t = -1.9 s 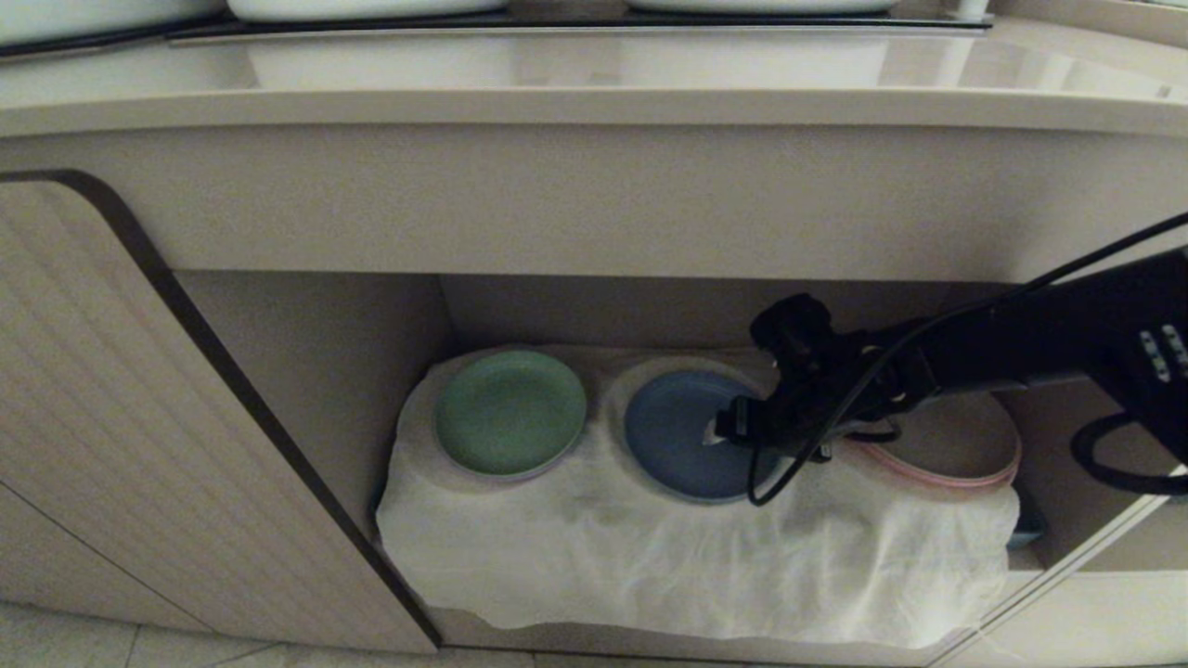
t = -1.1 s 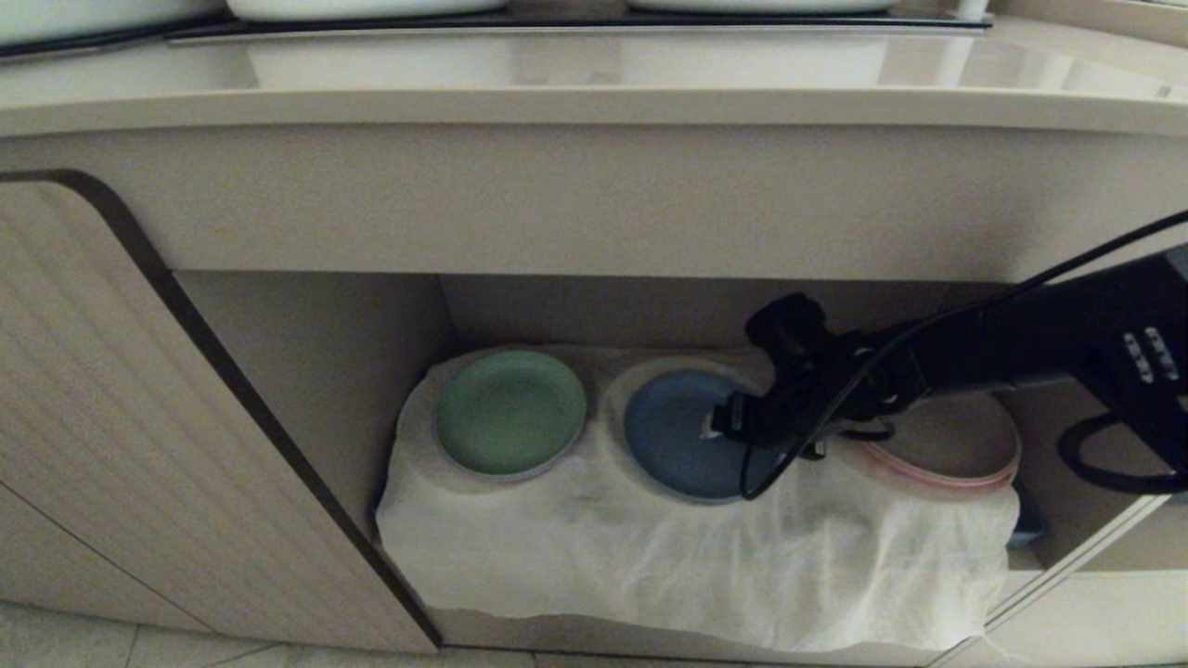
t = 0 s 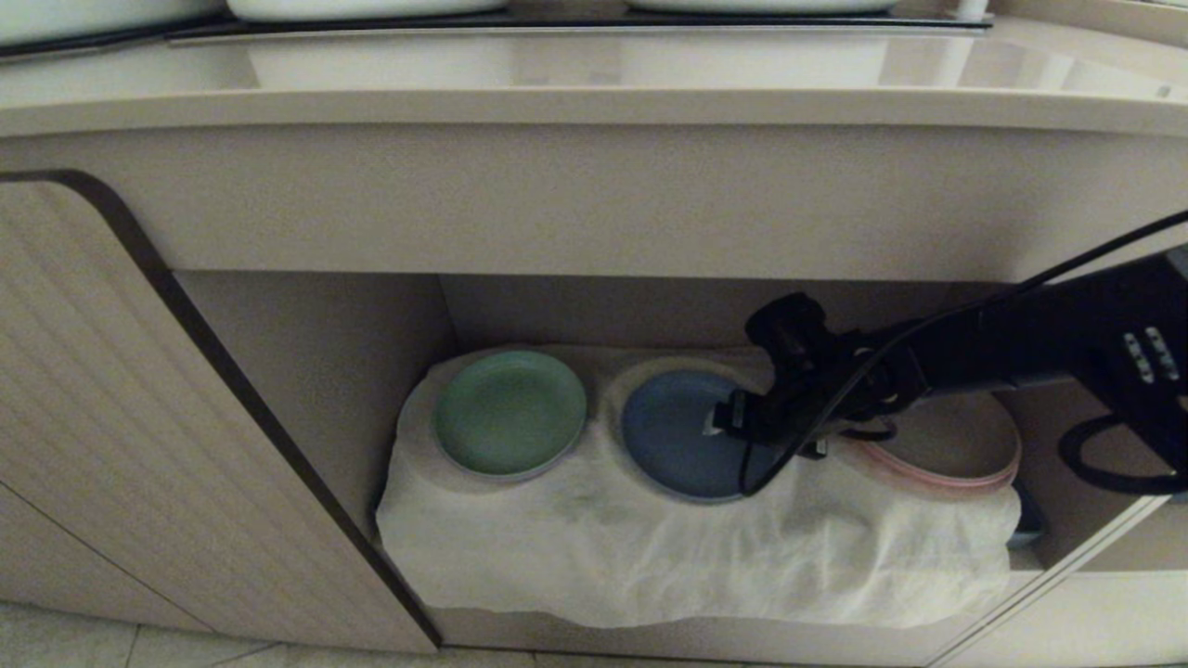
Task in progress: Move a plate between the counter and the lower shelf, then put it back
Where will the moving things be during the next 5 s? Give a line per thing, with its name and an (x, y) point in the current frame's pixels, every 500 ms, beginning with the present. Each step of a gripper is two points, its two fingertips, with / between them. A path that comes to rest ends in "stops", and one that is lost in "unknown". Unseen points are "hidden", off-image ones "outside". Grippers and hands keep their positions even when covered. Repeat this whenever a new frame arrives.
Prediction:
blue plate: (694, 436) (694, 436) (686, 433) (676, 430) (677, 433) (692, 450) (707, 476) (722, 500) (741, 521) (780, 553) (837, 577)
robot's right gripper: (707, 432)/(781, 450) (708, 433)/(783, 451) (715, 436)/(771, 450) (741, 440)/(743, 441) (746, 445)/(748, 445) (763, 462)/(766, 462) (787, 484)/(789, 484) (807, 493)/(809, 494) (830, 512)/(833, 512) (873, 544)/(876, 544) (940, 572)/(944, 573)

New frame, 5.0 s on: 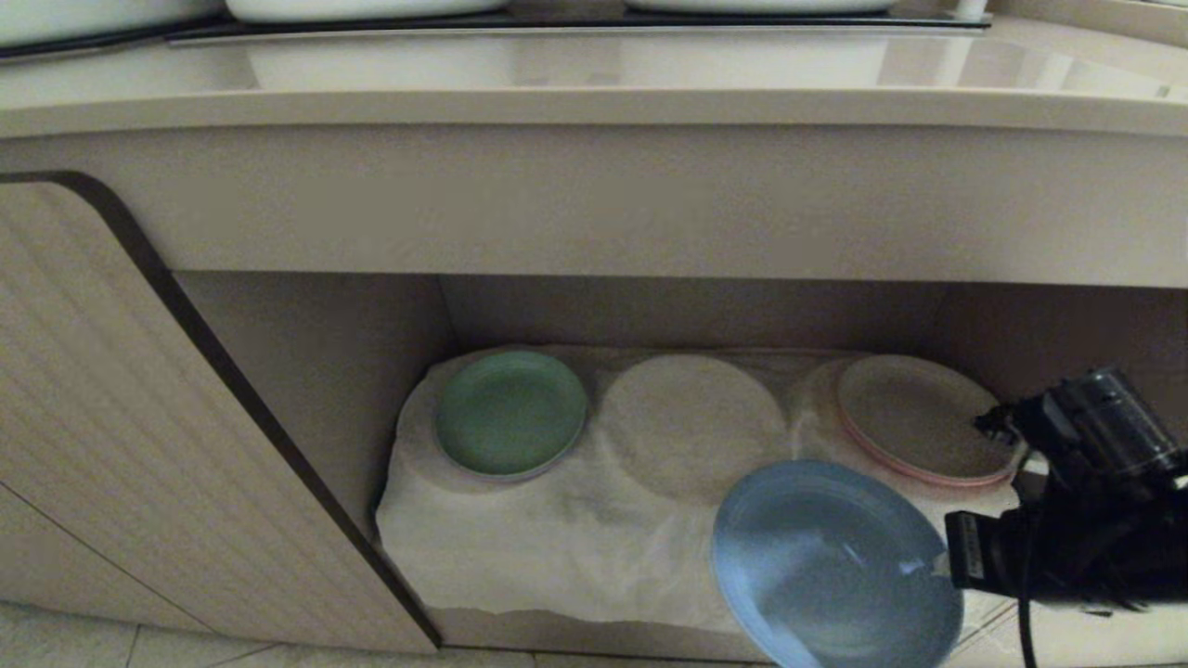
blue plate: (837, 577) (883, 626) (924, 666) (932, 666) (941, 666) (945, 666) (947, 666) (949, 666) (950, 666) (950, 666) (962, 666)
robot's right gripper: (940, 572)/(944, 573) (1017, 643)/(1020, 644) outside outside outside outside outside outside outside outside outside

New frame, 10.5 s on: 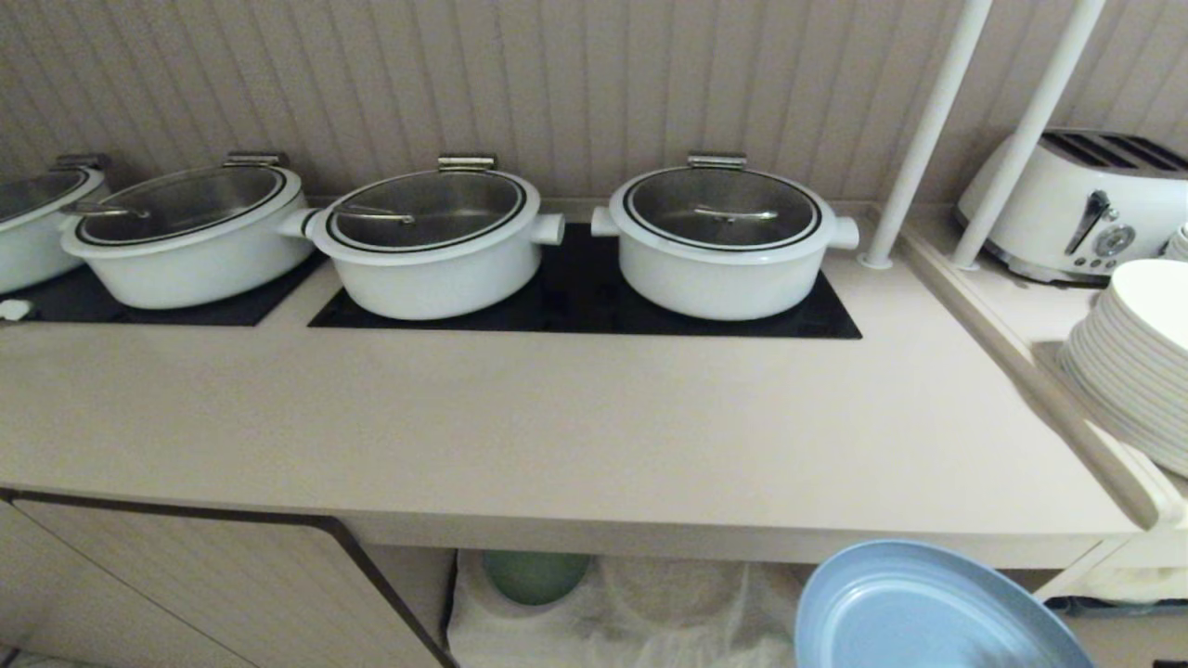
blue plate: (954, 666) (956, 666) (953, 666) (947, 658) (942, 647) (930, 630) (876, 582) (802, 517) (746, 462) (722, 445) (711, 441)
robot's right gripper: outside outside outside outside outside (1078, 665)/(1082, 666) (999, 591)/(1003, 592) (908, 510)/(911, 511) (839, 453)/(842, 454) (813, 448)/(816, 449) (799, 442)/(801, 442)

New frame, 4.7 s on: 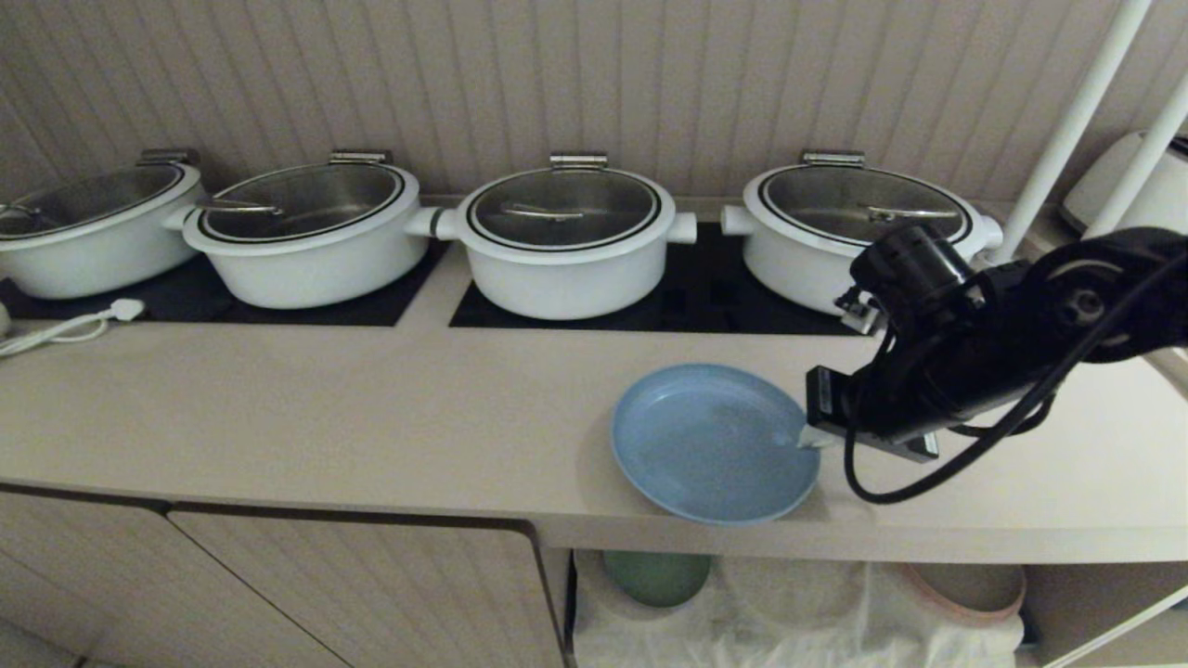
robot's right gripper: (806, 444)/(809, 445) (798, 443)/(800, 443) (794, 430)/(796, 431) (794, 425)/(797, 426) (776, 418)/(814, 431) (766, 411)/(833, 434) (774, 397)/(854, 425) (811, 414)/(870, 434) (903, 464)/(907, 465) (976, 466)/(981, 467) (1059, 443)/(1065, 444)

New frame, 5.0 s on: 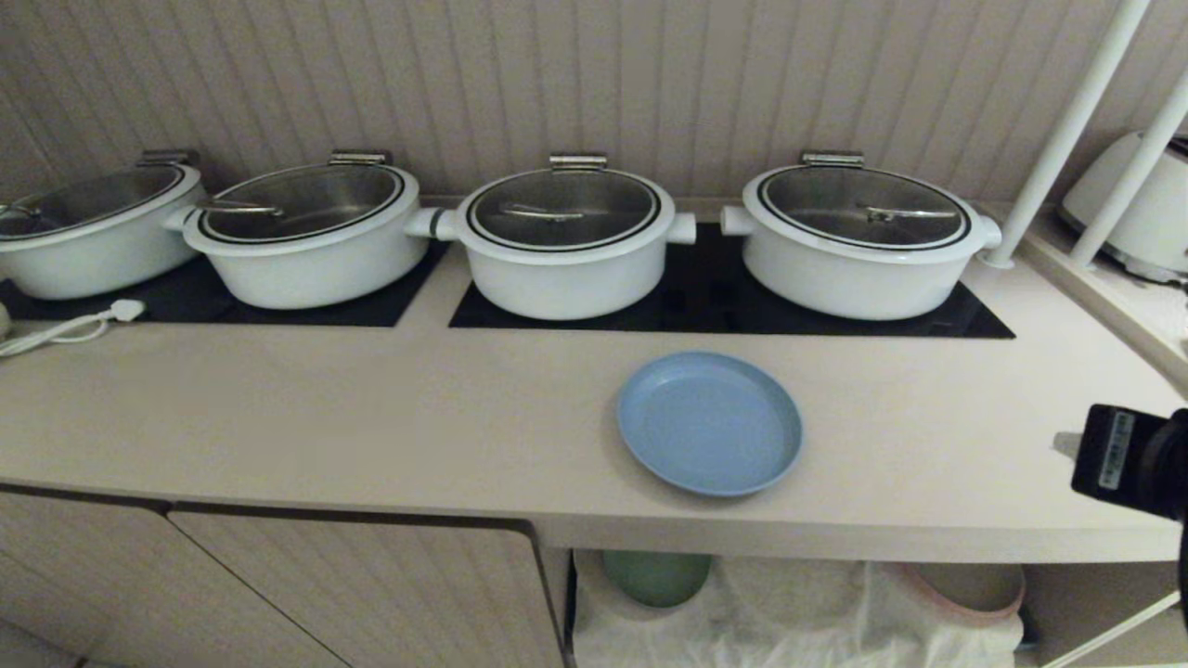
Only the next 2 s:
robot's right gripper: (1059, 443)/(1065, 444) (1118, 489)/(1123, 489) (1175, 608)/(1180, 607) outside outside

